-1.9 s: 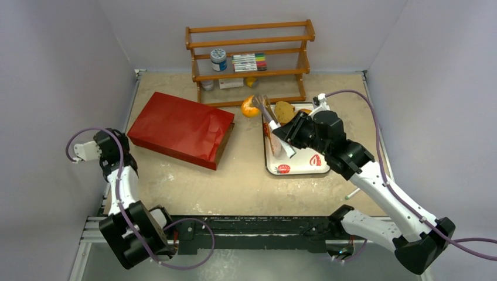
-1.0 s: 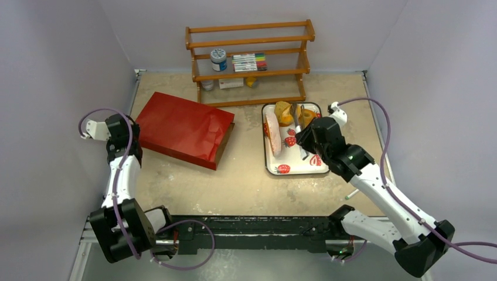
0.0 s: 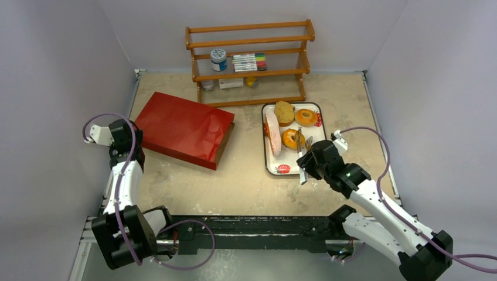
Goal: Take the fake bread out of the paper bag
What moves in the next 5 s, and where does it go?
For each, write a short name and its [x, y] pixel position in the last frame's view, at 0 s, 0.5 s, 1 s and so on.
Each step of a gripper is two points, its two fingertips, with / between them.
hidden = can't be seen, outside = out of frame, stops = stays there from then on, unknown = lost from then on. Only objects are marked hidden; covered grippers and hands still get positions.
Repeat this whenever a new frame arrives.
metal tongs with white handle: [303, 157] [305, 148] [308, 140] [287, 139] [257, 150] [248, 155] [242, 157] [236, 158] [230, 153] [229, 150] [227, 148]
robot's left gripper: [134, 136]/[135, 131] [134, 136]/[135, 131] [134, 137]/[136, 131] [134, 141]/[136, 132] [137, 147]/[139, 135] [138, 148]/[139, 136] [139, 139]/[139, 138] [137, 126]/[137, 126] [139, 122]/[139, 122] [139, 118]/[139, 117] [140, 117]/[140, 116]
robot's right gripper: [299, 161]/[306, 166] [301, 161]/[308, 167] [307, 145]/[314, 149] [291, 137]/[298, 139] [257, 158]/[264, 157] [249, 160]/[255, 159] [247, 162]/[253, 162] [238, 163]/[244, 161] [232, 157]/[237, 156] [235, 153]/[239, 155] [230, 151]/[233, 155]

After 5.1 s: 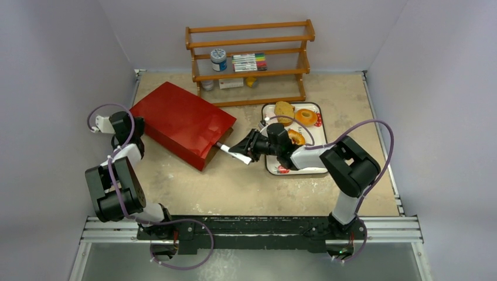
metal tongs with white handle: [226, 148] [223, 146] [219, 143] [211, 143] [218, 146] [229, 151] [247, 156] [265, 146] [287, 140] [305, 148] [311, 159]
golden fake bread slice: hidden hidden hidden hidden hidden hidden [221, 136] [241, 118] [272, 108] [298, 120] [308, 134]
robot's left gripper: [140, 118]/[140, 118] [141, 120]/[141, 120] [140, 119]/[141, 119] [140, 119]/[140, 118] [137, 121]/[137, 121] [133, 122]/[133, 122] [132, 124]/[132, 123] [133, 131]/[133, 130] [135, 137]/[133, 128] [133, 135]/[132, 123] [132, 125]/[132, 113]
robot's right gripper: [229, 151]/[232, 155] [226, 146]/[229, 151] [222, 145]/[224, 149] [216, 145]/[218, 149] [220, 149]/[221, 150] [232, 156]/[233, 158] [251, 162]/[252, 163] [266, 152]/[268, 152] [290, 143]/[291, 145] [307, 151]/[308, 153] [308, 168]/[309, 170]

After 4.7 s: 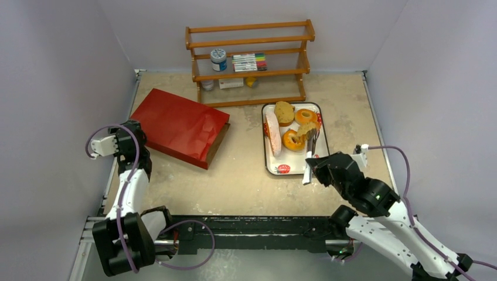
metal tongs with white handle: [311, 156] [311, 162] [312, 166] [314, 168] [316, 166] [318, 163] [285, 157] [251, 151] [241, 158] stops
golden fake bread slice: [306, 131] [310, 137] [311, 140] stops
robot's left gripper: [132, 133]/[130, 121] [135, 120]/[136, 107] [140, 119]/[142, 107] [141, 120]/[143, 107] [141, 120]/[144, 107] [142, 120]/[144, 107] [144, 112]/[148, 99] [146, 122]/[154, 110] [144, 125]/[153, 114] [144, 129]/[154, 118] [143, 121]/[152, 110]
robot's right gripper: [308, 161]/[309, 163] [308, 169]/[309, 171] [309, 170]/[311, 176] [311, 170]/[314, 178] [314, 169]/[317, 176] [316, 164]/[318, 169] [286, 140]/[290, 143] [246, 153]/[251, 153] [240, 168]/[246, 168] [229, 167]/[246, 165] [244, 129]/[265, 131]

